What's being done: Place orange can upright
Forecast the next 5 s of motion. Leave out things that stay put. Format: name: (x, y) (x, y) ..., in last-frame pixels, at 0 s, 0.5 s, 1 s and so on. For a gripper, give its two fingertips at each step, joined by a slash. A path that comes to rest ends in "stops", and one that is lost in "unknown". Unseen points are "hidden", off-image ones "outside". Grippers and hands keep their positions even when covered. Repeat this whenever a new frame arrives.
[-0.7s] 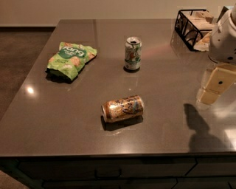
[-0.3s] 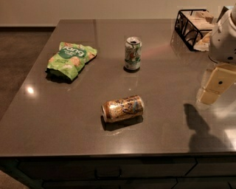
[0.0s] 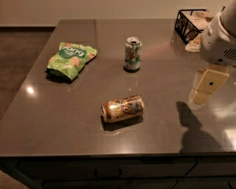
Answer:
orange soda can: (123, 109) (123, 109) (123, 109) (123, 109) (123, 109) (123, 108) (129, 100) (137, 88) (139, 81) (137, 76) (138, 76)
robot gripper: (194, 107)/(187, 48) (174, 110)/(161, 57) (156, 116)/(144, 65) (140, 123)/(131, 72) (124, 129)/(118, 80) (118, 121)/(116, 98) (122, 109)/(121, 89) (129, 94)/(128, 76) (132, 85)/(132, 68) (131, 79)/(133, 62) (133, 78)/(137, 62)

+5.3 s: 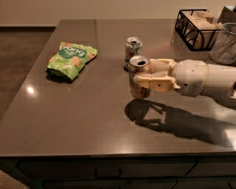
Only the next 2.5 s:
orange soda can: (140, 77) (142, 84) (143, 90) (143, 91) stops
robot gripper: (136, 79)/(140, 63) (139, 87)/(144, 71) (140, 92)/(146, 76) (141, 99)/(149, 73) (142, 105)/(152, 70) (142, 109)/(155, 68)

